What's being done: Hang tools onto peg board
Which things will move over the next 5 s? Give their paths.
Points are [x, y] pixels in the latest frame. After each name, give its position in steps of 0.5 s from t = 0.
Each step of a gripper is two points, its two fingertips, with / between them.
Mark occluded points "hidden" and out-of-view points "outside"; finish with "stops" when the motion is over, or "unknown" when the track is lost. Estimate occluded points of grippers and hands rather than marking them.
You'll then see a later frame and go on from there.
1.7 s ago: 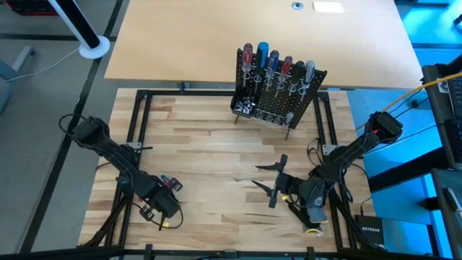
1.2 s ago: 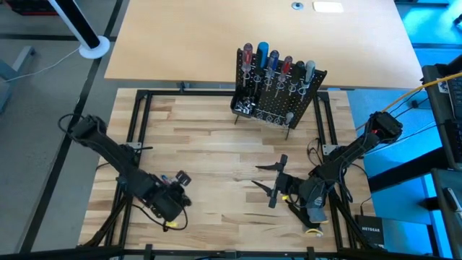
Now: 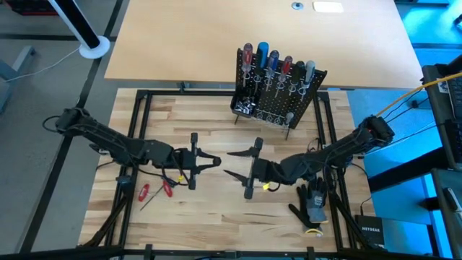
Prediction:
black stubby screwdriver: [217, 162] [217, 166] [217, 168] [219, 167] [226, 162] [252, 143] [276, 131] [279, 121] [280, 118] [281, 114] [281, 112]
robot's left gripper: [220, 160]/[220, 163] [220, 165]/[219, 168] [222, 168]/[221, 171] [222, 167]/[222, 171] [221, 162]/[220, 172] [207, 154]/[208, 162] stops
robot's right gripper: [223, 170]/[227, 154] [216, 173]/[219, 158] [214, 176]/[215, 163] [214, 173]/[215, 165] [219, 166]/[221, 159] [246, 143]/[250, 138] [272, 128]/[278, 125] [275, 117]/[281, 115] [277, 114]/[283, 113] [278, 108]/[284, 107] [278, 104]/[284, 103]

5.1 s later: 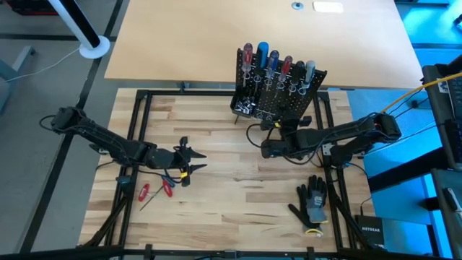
robot's left gripper: [206, 157]/[207, 164] [206, 157]/[207, 164] [206, 157]/[207, 164] [206, 157]/[207, 164] [206, 158]/[207, 164] [206, 158]/[207, 164] [206, 158]/[207, 165] [202, 169]/[201, 179] [165, 186]/[166, 196] [158, 186]/[160, 194] [161, 187]/[162, 192]
robot's right gripper: [278, 104]/[284, 103] [279, 104]/[285, 103] [276, 103]/[283, 102] [272, 108]/[278, 107] [270, 111]/[277, 110] [268, 112]/[279, 110] [258, 126]/[270, 119] [246, 177]/[253, 165] [239, 183]/[245, 171] stops

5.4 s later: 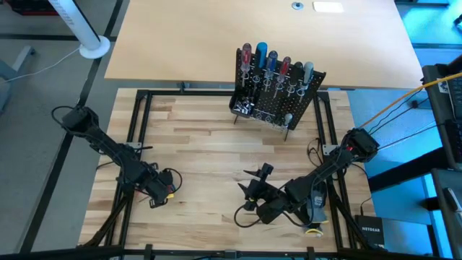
large red T-handle hex key: [160, 191] [165, 187] [169, 184] [172, 165] [188, 164] [209, 167] [212, 168] [212, 167] [212, 167] [214, 166] [218, 154]
blue T-handle hex key: hidden hidden [175, 182] [177, 164] [193, 163] [215, 168] stops
small red-handled tool: hidden hidden [170, 190] [191, 183] stops
robot's left gripper: [161, 189]/[162, 189] [161, 189]/[161, 189] [171, 182]/[171, 182] [174, 164]/[174, 164] [193, 162]/[193, 162] [213, 167]/[213, 167] [214, 168]/[214, 170] [217, 165]/[217, 170] [217, 167]/[217, 168] [218, 167]/[218, 167] [225, 158]/[225, 158]

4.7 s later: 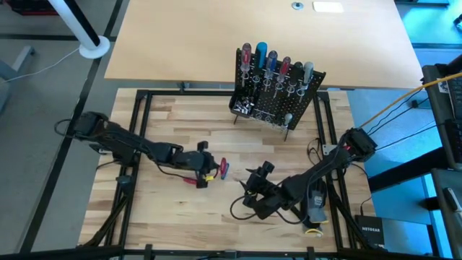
large red T-handle hex key: [214, 165] [221, 146] [221, 140] [220, 135] [221, 136] [222, 136] [234, 133] [249, 137] [260, 131] [268, 118] [269, 115]
robot's left gripper: [219, 166]/[219, 166] [227, 146]/[227, 146] [225, 136]/[225, 136] [224, 133]/[224, 133] [224, 135]/[224, 135] [224, 135]/[224, 135] [222, 132]/[224, 138] [208, 150]/[210, 158] [206, 155]/[207, 163] stops
robot's right gripper: [240, 181]/[246, 170] [248, 169]/[256, 157] [228, 159]/[237, 147] [223, 143]/[233, 132] [222, 140]/[229, 132] [225, 136]/[227, 133] [235, 134]/[238, 131] [254, 142]/[257, 140] [264, 130]/[267, 129] [269, 115]/[271, 114] [269, 112]/[271, 111]

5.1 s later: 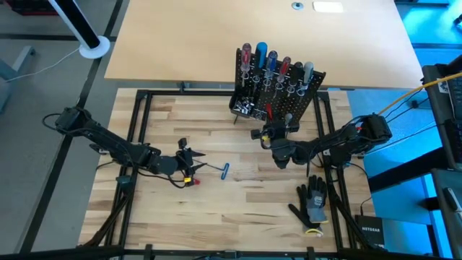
robot's left gripper: [206, 155]/[207, 163] [206, 155]/[207, 163] [206, 155]/[207, 163] [206, 155]/[207, 163] [206, 155]/[207, 163] [206, 155]/[207, 163] [206, 156]/[207, 163] [209, 161]/[209, 168] [218, 166]/[217, 173] stops
robot's right gripper: [269, 112]/[272, 111] [266, 109]/[269, 108] [267, 110]/[270, 109] [268, 112]/[270, 111] [267, 113]/[270, 112] [263, 114]/[270, 113] [256, 123]/[264, 119] [244, 179]/[248, 170] stops

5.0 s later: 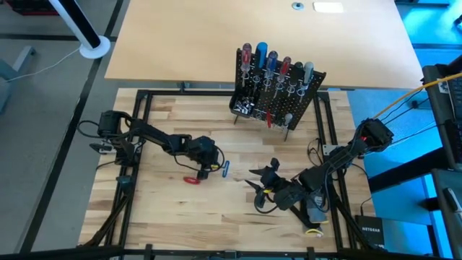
blue T-handle hex key: [218, 167] [218, 169] [218, 155] [218, 140] [219, 133] [219, 134] [220, 132] [228, 134] [248, 141] [259, 135] [264, 129]
robot's left gripper: [216, 169]/[216, 169] [219, 168]/[219, 168] [224, 160]/[224, 160] [220, 139]/[220, 139] [218, 134]/[218, 134] [217, 134]/[217, 134] [217, 135]/[217, 135] [217, 136]/[218, 138] [211, 139]/[213, 148] [206, 148]/[207, 155] [204, 147]/[206, 154]
robot's right gripper: [245, 180]/[249, 171] [245, 180]/[249, 172] [241, 181]/[245, 172] [235, 161]/[240, 151] [222, 146]/[228, 136] [220, 136]/[227, 127] [221, 132]/[224, 129] [227, 132]/[227, 131] [254, 145]/[255, 145] [260, 132]/[261, 132] [262, 119]/[263, 118]

